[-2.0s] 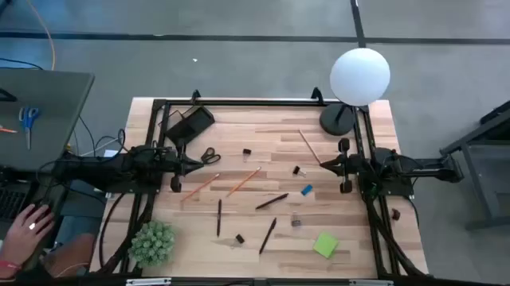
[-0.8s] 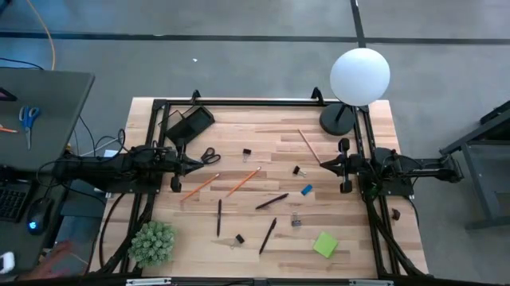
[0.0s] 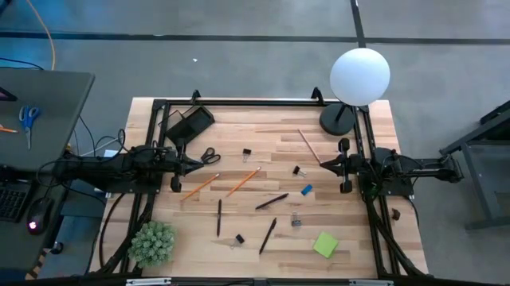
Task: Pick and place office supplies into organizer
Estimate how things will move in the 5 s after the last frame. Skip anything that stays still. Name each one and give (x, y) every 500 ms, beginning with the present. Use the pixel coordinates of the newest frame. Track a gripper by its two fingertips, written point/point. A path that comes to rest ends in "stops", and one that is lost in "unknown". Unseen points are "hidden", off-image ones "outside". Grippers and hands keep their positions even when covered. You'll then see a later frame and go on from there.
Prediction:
robot's left gripper: (204, 166)/(204, 166) (204, 166)/(204, 166) (204, 166)/(204, 166) (204, 166)/(204, 166) (204, 166)/(204, 166) (204, 166)/(204, 166) (204, 165)/(204, 165) (205, 158)/(205, 158) (225, 160)/(225, 160) (233, 155)/(235, 165) (233, 155)/(235, 165)
robot's right gripper: (319, 165)/(319, 165) (319, 165)/(319, 165) (319, 165)/(319, 165) (319, 165)/(319, 165) (321, 162)/(321, 162) (331, 154)/(331, 154) (331, 158)/(331, 158) (325, 143)/(325, 143) (308, 152)/(308, 151) (295, 162)/(297, 153) (298, 169)/(301, 159)

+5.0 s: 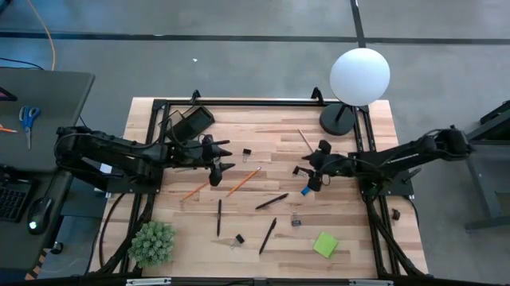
black binder clip: (298, 171) (298, 171) (298, 171) (298, 171) (293, 170) (273, 161) (242, 142) (230, 147) (234, 162) stops
robot's left gripper: (233, 155)/(235, 165) (235, 159)/(236, 167) (236, 162)/(236, 169) (235, 159)/(236, 166) (236, 159)/(236, 166) (229, 146)/(230, 154) (219, 142)/(221, 150) (217, 151)/(217, 158) (226, 160)/(224, 168) (229, 155)/(227, 169) (234, 158)/(233, 168)
robot's right gripper: (298, 169)/(301, 159) (295, 174)/(299, 162) (292, 175)/(297, 164) (292, 174)/(296, 166) (293, 174)/(296, 168) (268, 161)/(270, 155) (237, 144)/(238, 138) (229, 156)/(228, 150) (233, 165)/(233, 159) stops

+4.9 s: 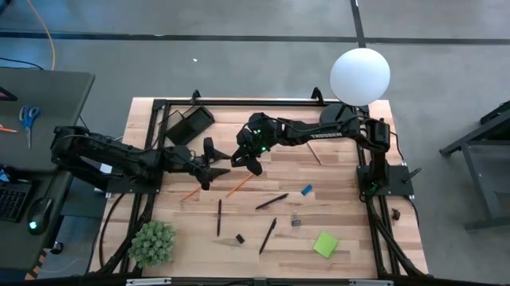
robot's left gripper: (233, 158)/(231, 169) (236, 157)/(235, 164) (235, 163)/(235, 164) (220, 143)/(220, 144) (195, 135)/(197, 137) (182, 131)/(184, 133) (179, 127)/(181, 128) (181, 127)/(185, 130) (192, 129)/(198, 135) (214, 142)/(216, 147) (213, 150)/(216, 155)
robot's right gripper: (232, 165)/(232, 160) (232, 168)/(231, 163) (232, 167)/(231, 160) (242, 161)/(242, 153) (253, 169)/(251, 161) (247, 168)/(246, 161) (246, 176)/(245, 168) (249, 177)/(247, 170) (249, 178)/(247, 170) (255, 162)/(255, 154) (252, 166)/(251, 158)

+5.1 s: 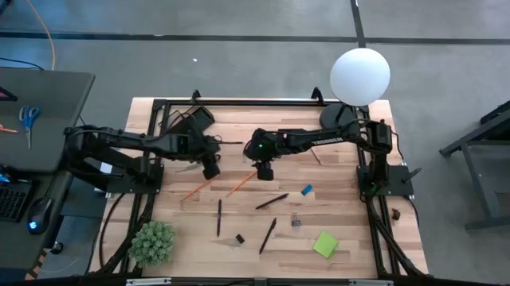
black-handled scissors: (202, 160) (202, 160) (202, 160) (202, 158) (202, 153) hidden (180, 110) stops
robot's left gripper: (216, 154)/(218, 159) (217, 157)/(218, 161) (218, 158)/(220, 161) (220, 157)/(220, 157) (223, 154)/(223, 154) (214, 132)/(214, 132) (194, 116)/(194, 116) (196, 104)/(196, 104) (194, 102)/(194, 102) stops
robot's right gripper: (252, 166)/(252, 158) (253, 167)/(253, 160) (253, 168)/(253, 160) (253, 168)/(253, 160) (255, 174)/(254, 167) stops

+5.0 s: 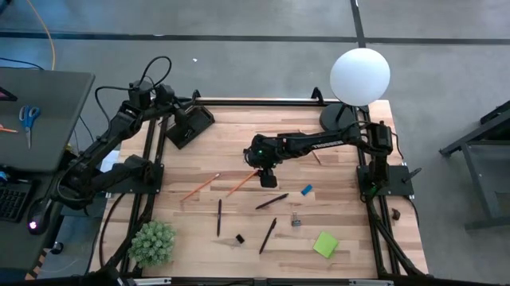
robot's left gripper: (191, 100)/(193, 102) (193, 101)/(195, 104) (198, 107)/(202, 114) (195, 105)/(202, 114) (204, 108)/(209, 116) (204, 105)/(209, 113) (198, 103)/(203, 110) (196, 107)/(197, 107) (184, 102)/(185, 102) (193, 111)/(193, 111) (201, 114)/(202, 114)

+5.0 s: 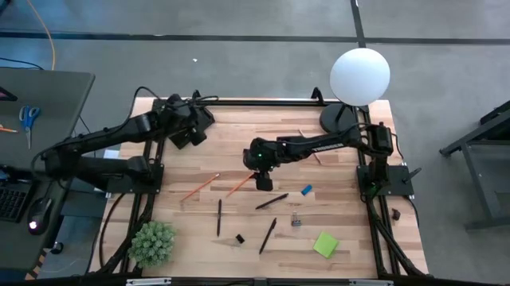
robot's left gripper: (201, 114)/(202, 114) (193, 105)/(193, 105) (179, 106)/(179, 106) (184, 104)/(184, 104) (184, 106)/(184, 106) (186, 103)/(186, 103) (189, 98)/(189, 98) (204, 109)/(204, 109) (201, 148)/(201, 148) (213, 163)/(214, 165) (222, 173)/(223, 176)
robot's right gripper: (249, 178)/(249, 170) (249, 179)/(249, 171) (250, 178)/(249, 170) (250, 178)/(249, 170) (250, 178)/(249, 171) (250, 178)/(249, 170) (250, 178)/(249, 170) (250, 178)/(249, 170) (254, 180)/(254, 173) (247, 188)/(246, 179) (255, 190)/(255, 181)

